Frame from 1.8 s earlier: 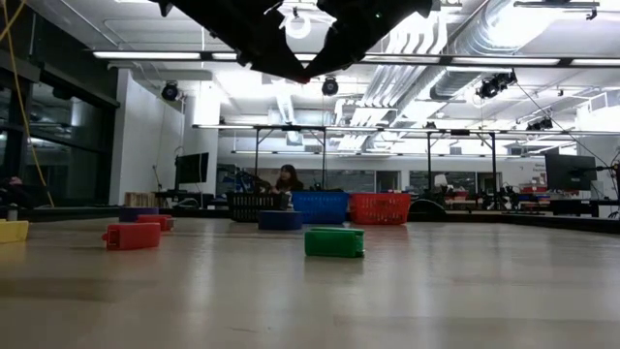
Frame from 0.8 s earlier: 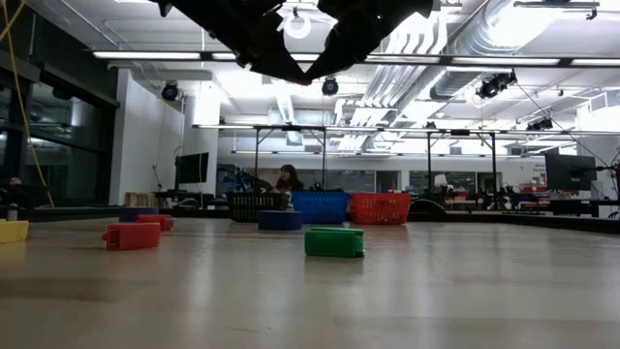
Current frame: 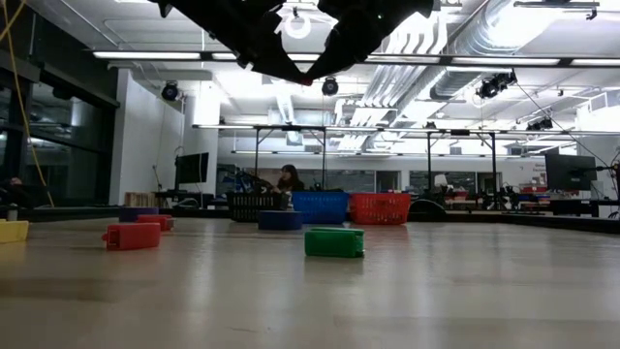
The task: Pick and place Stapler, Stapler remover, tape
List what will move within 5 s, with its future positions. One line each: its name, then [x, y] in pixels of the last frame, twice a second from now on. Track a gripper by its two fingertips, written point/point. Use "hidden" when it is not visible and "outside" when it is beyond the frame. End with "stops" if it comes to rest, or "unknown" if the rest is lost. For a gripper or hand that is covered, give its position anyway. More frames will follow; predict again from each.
small pink staple remover: [307, 81] [299, 92] [292, 103] [284, 113] [271, 159] hidden hidden hidden hidden hidden hidden
robot's left gripper: [300, 79]/[302, 78] [302, 74]/[305, 73] [301, 78]/[303, 78] [276, 114]/[278, 114] [265, 169]/[266, 170] [254, 202]/[255, 203] [261, 199]/[261, 200] [263, 197]/[262, 199] [277, 187]/[261, 187] [284, 195]/[259, 204] [282, 207]/[258, 214]
robot's right gripper: [307, 78]/[306, 78] [315, 64]/[312, 68] [320, 71]/[317, 73] [330, 87]/[331, 88] [337, 95]/[341, 97] [339, 97]/[345, 99] [338, 97]/[345, 100] [338, 97]/[346, 100] [350, 106]/[357, 109] stops

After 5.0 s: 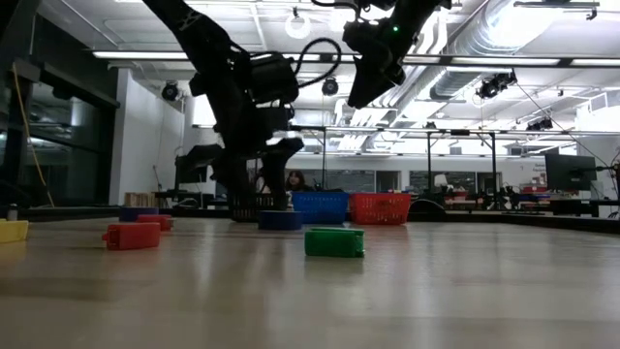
blue tape roll: [280, 220] [280, 220] [280, 217] [315, 169] [312, 156] [309, 166] [320, 176] [325, 181] hidden hidden hidden
robot's left gripper: [282, 207]/[258, 214] [276, 219]/[260, 223] [273, 217]/[270, 218] [314, 169]/[312, 170] [315, 156]/[315, 157] [312, 159]/[313, 160] [323, 175]/[324, 176] [328, 181]/[328, 181] [330, 192]/[330, 193] stops
robot's right gripper: [350, 106]/[356, 108] [350, 106]/[356, 108] [350, 106]/[356, 108] [352, 107]/[360, 109] [357, 108]/[369, 108] [361, 111]/[373, 111] [367, 116]/[378, 116] [373, 120]/[384, 119] stops

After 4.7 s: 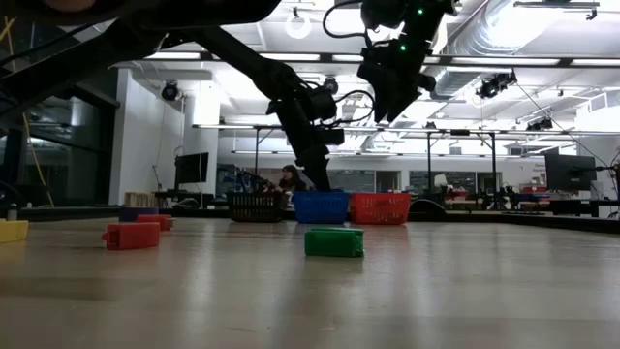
purple tape roll: [139, 215] [139, 215] [139, 215] [139, 215] [139, 215] [139, 215] [139, 215] [139, 215] [140, 214] [145, 212] [209, 176]
robot's left gripper: [328, 193]/[329, 194] [325, 184]/[325, 185] [279, 166]/[277, 165] [248, 131]/[245, 129] [186, 143]/[184, 142] [152, 187]/[149, 188] [140, 190]/[144, 190] [137, 209]/[143, 211] [138, 214]/[140, 215] [145, 212]/[144, 212] [204, 169]/[204, 169]
robot's right gripper: [377, 122]/[388, 121] [377, 122]/[388, 121] [381, 113]/[392, 113] [380, 113]/[391, 113] [375, 111]/[386, 111] stops

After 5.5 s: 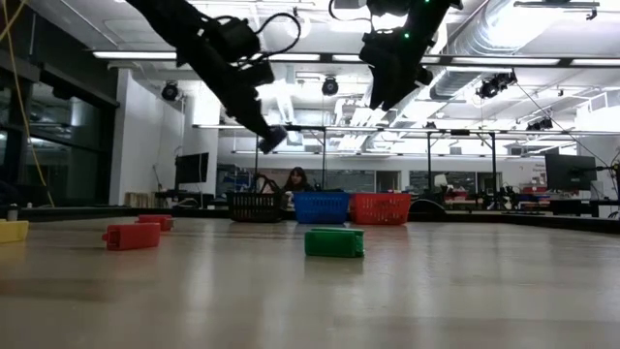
purple tape roll: [272, 140] [295, 156] [318, 173] [325, 181] [327, 188] [328, 192] [329, 195] hidden hidden hidden hidden
robot's left gripper: [275, 141]/[275, 141] [301, 156]/[301, 155] [319, 173]/[319, 172] [325, 184]/[325, 184] [327, 193]/[328, 193] [326, 194]/[327, 194] [326, 194]/[327, 194] [314, 168]/[313, 169] [261, 151]/[256, 149] [229, 123]/[223, 121] [171, 140]/[164, 139]
robot's right gripper: [372, 109]/[382, 111] [372, 109]/[382, 111] [372, 110]/[382, 111] [373, 110]/[383, 111] [373, 110]/[383, 111] [374, 111]/[384, 112] [374, 111]/[384, 112] [378, 113]/[388, 114] [381, 114]/[389, 117] [378, 109]/[383, 112] [368, 93]/[370, 99]

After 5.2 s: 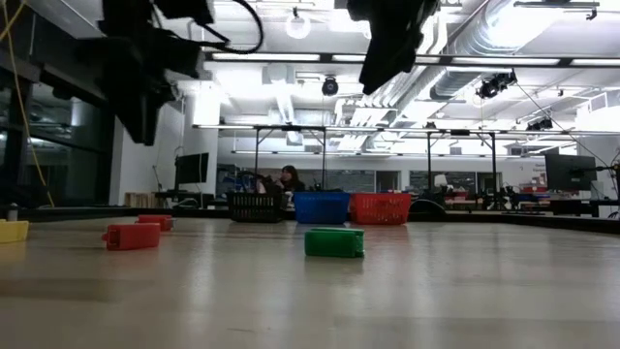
green stapler: [334, 242] [334, 242] [334, 242] [334, 242] [334, 242] [334, 242] [334, 242] [334, 242] [335, 241] [335, 232] [329, 174]
robot's left gripper: [150, 145]/[141, 143] [147, 138]/[134, 137] [153, 137]/[139, 135] [153, 137]/[138, 136] [153, 137]/[139, 136] [154, 137]/[140, 136] [155, 137]/[141, 136] [155, 137]/[141, 136] [155, 137]/[141, 136] [164, 134]/[151, 133] [218, 105]/[208, 101]
robot's right gripper: [363, 83]/[366, 93] [382, 96]/[379, 107] [441, 208]/[430, 210] [430, 247]/[423, 242] [383, 281]/[388, 270] [368, 290]/[376, 277] [364, 291]/[370, 278] [365, 285]/[368, 281] [366, 286]/[367, 283] [358, 248]/[360, 246] [338, 186]/[339, 185]

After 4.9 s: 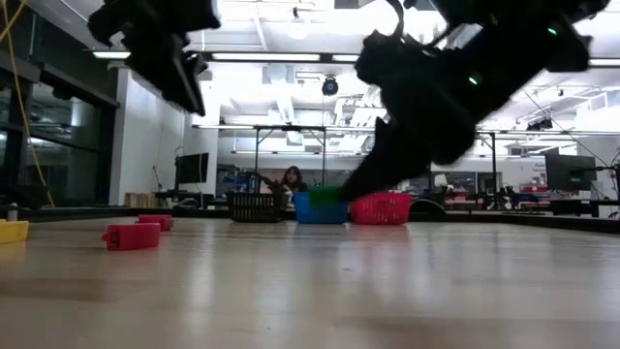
green stapler: [332, 196] [315, 85] [314, 49] [313, 20] [310, 21] [308, 23] [306, 25] [303, 27] [291, 47] [270, 104] [260, 147]
robot's left gripper: [205, 114]/[195, 111] [267, 57]/[260, 52] [288, 22]/[288, 17] [295, 22]/[295, 16] [301, 26]/[301, 21] [302, 23]/[302, 18] [300, 26]/[301, 21] [300, 27]/[300, 25] [294, 40]/[294, 39] [265, 104]/[267, 105] [256, 172]/[257, 172]
robot's right gripper: [345, 203]/[346, 203] [323, 94]/[324, 95] [324, 34]/[325, 36] [318, 25]/[319, 27] [313, 26]/[313, 28] [305, 30]/[306, 32] [305, 28]/[306, 30] [305, 28]/[306, 30] [307, 32]/[312, 38] [330, 79]/[337, 83] [348, 110]/[354, 113]

